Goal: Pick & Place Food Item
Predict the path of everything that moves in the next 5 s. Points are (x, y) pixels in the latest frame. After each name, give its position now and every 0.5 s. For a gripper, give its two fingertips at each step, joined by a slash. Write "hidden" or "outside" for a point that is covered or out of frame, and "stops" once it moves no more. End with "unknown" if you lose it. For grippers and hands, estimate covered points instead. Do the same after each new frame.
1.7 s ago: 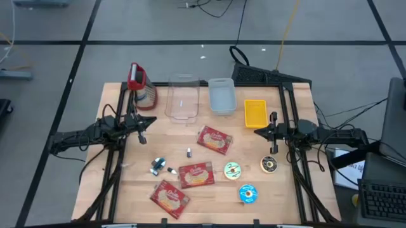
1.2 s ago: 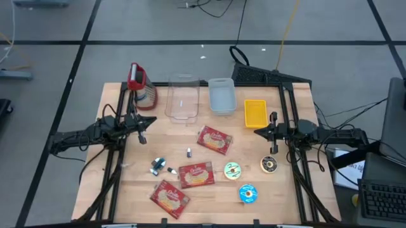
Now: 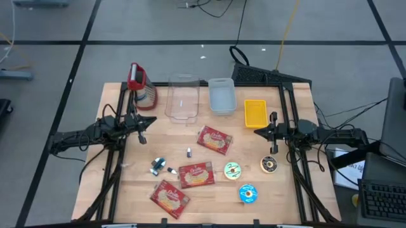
chocolate sprinkled donut: (269, 165) (269, 165) (269, 165) (269, 165) (269, 165) (269, 165) (269, 165) (269, 165) (264, 159) (259, 153) (253, 146)
robot's right gripper: (253, 134)/(253, 134) (253, 134)/(253, 134) (259, 129)/(259, 129) (259, 127)/(259, 127) (282, 142)/(274, 132) (246, 162)/(243, 149) (269, 162)/(269, 150) (271, 164)/(271, 153) (271, 162)/(271, 155) (270, 162)/(270, 161) (255, 146)/(255, 145)

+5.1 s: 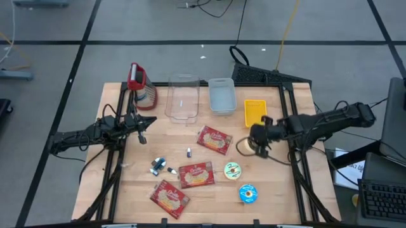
chocolate sprinkled donut: (252, 144) (253, 131) (254, 118) (254, 111) stops
robot's right gripper: (252, 139)/(253, 138) (252, 111)/(253, 110) (256, 108)/(257, 107) (256, 110)/(256, 109) (254, 111)/(257, 106) (255, 109)/(259, 103) (250, 112)/(254, 106) (237, 132)/(239, 125) (233, 165)/(233, 157) (232, 168)/(232, 160) (234, 170)/(233, 163)

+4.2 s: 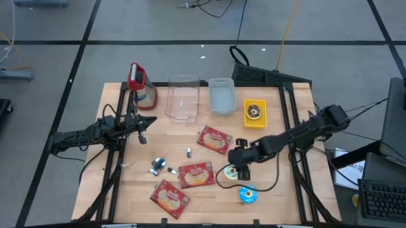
mint green donut: (233, 170) (233, 170) (233, 170) (233, 167) (235, 159) (237, 151) (238, 143) (241, 134) (244, 124) (248, 115) (254, 104)
robot's right gripper: (233, 167)/(233, 159) (233, 170)/(233, 162) (234, 170)/(233, 163) (234, 166)/(234, 164) (235, 156)/(235, 154) (237, 146)/(237, 145) (239, 140)/(239, 139) (241, 133)/(241, 132) (246, 126)/(246, 125) (250, 114)/(251, 113) (257, 103)/(258, 103)

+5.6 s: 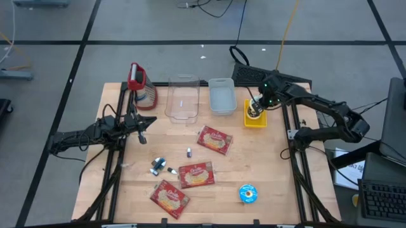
robot's right gripper: (260, 103)/(261, 102) (259, 107)/(260, 106) (258, 107)/(259, 106) (255, 107)/(256, 106) (255, 107)/(257, 106) (254, 106)/(260, 103) (249, 103)/(252, 100) (242, 132)/(239, 126) (264, 182)/(255, 175) (241, 188)/(237, 180) (246, 187)/(245, 180)

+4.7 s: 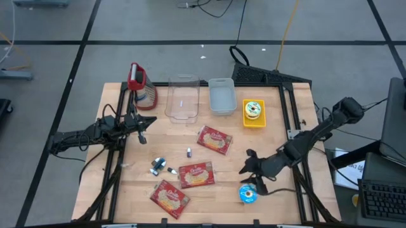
blue frosted donut: (248, 194) (248, 194) (248, 193) (246, 186) (245, 189) (244, 194) (244, 194) (244, 194) (244, 191) (243, 187) (242, 183)
robot's right gripper: (241, 183)/(240, 175) (248, 189)/(246, 182) (250, 191)/(248, 184) (248, 167)/(248, 162) (243, 177)/(243, 172) (233, 183)/(232, 177) (234, 204)/(229, 192) (243, 192)/(242, 180) (247, 195)/(245, 183) (243, 188)/(242, 181) (241, 181)/(241, 178)

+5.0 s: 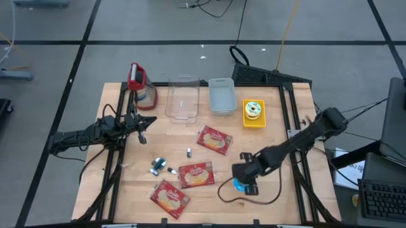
blue frosted donut: (242, 183) (246, 144) (251, 108) (252, 109) (254, 114) (254, 116) (252, 119) (251, 119) (250, 120) stops
robot's right gripper: (241, 181)/(241, 178) (237, 138)/(237, 136) (252, 105)/(253, 103) (257, 103)/(258, 103) (255, 109)/(255, 109) (256, 114)/(257, 113) (253, 117)/(256, 114) (251, 115)/(257, 109) (250, 119)/(255, 112) (249, 122)/(254, 116) (249, 124)/(254, 117)

